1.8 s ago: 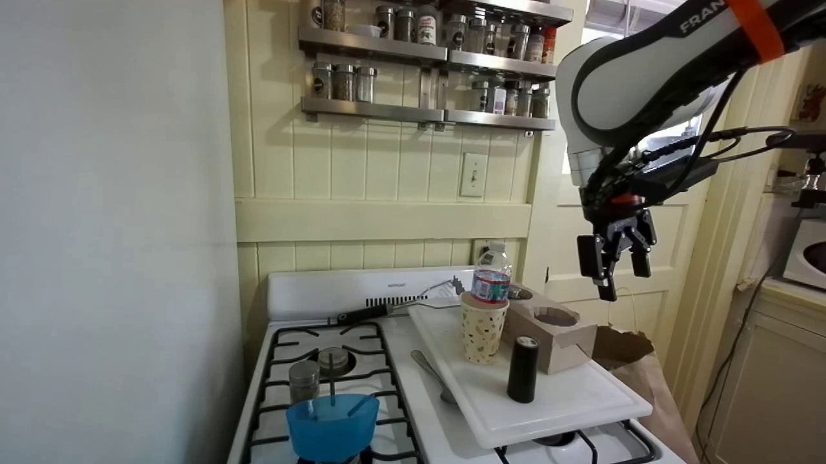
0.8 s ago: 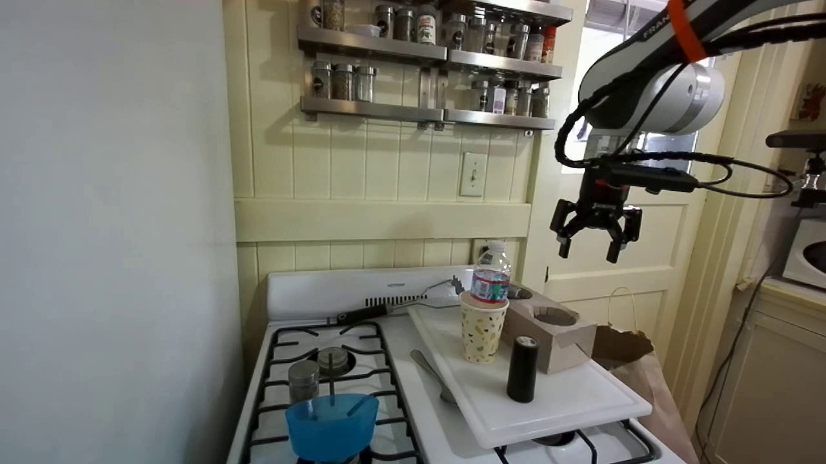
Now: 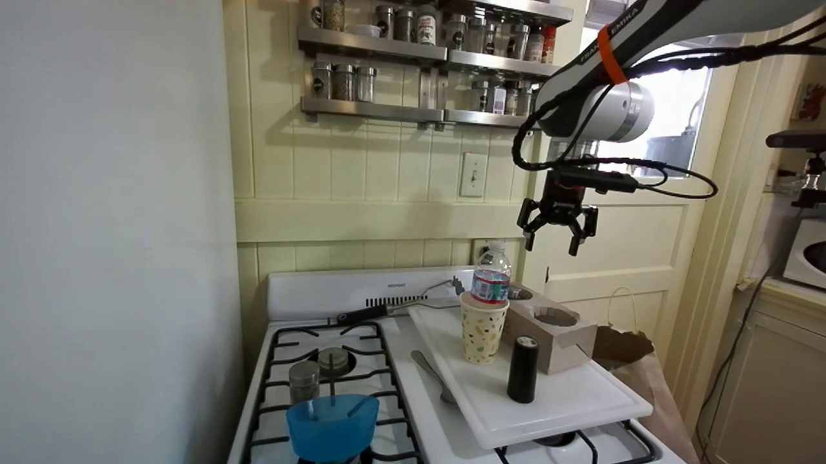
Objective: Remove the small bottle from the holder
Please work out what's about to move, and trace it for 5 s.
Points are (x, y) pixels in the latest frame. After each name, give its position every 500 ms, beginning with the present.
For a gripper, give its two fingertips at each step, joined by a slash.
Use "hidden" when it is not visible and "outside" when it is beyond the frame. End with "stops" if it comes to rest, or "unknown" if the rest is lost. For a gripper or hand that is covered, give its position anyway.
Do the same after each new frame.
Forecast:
small glass spice bottle with silver lid: (511, 311) (511, 311) (511, 311) (511, 311) (511, 311) (510, 308) (509, 293) (508, 272) (508, 260) (509, 274) (508, 283)
gripper: (571, 255)/(531, 252) (544, 264)/(505, 261) (524, 278)/(486, 276) (522, 289)/(493, 287) (522, 292)/(495, 290) (518, 294)/(498, 293) (517, 274)/(497, 272) (518, 245)/(498, 242) (520, 252)/(499, 249) (521, 265)/(500, 262) (515, 272)/(495, 270)

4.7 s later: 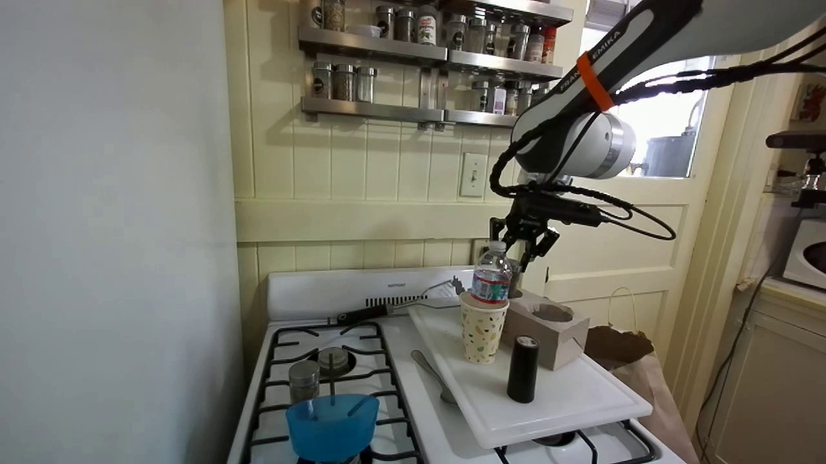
small glass spice bottle with silver lid: (510, 281) (507, 285) (506, 283) (504, 279) (504, 256) (493, 233) (464, 240) (458, 271) (459, 291) (460, 297) (462, 300)
brown cardboard cup holder: (538, 326) (538, 315) (534, 309) stops
gripper: (520, 270)/(499, 268) (517, 272)/(498, 271) (517, 265)/(498, 264) (511, 266)/(491, 265) (517, 245)/(497, 244) (506, 221)/(486, 219) (473, 225)/(452, 223) (470, 262)/(449, 259) (470, 281)/(450, 278) (473, 287)/(452, 284) (475, 288)/(455, 285)

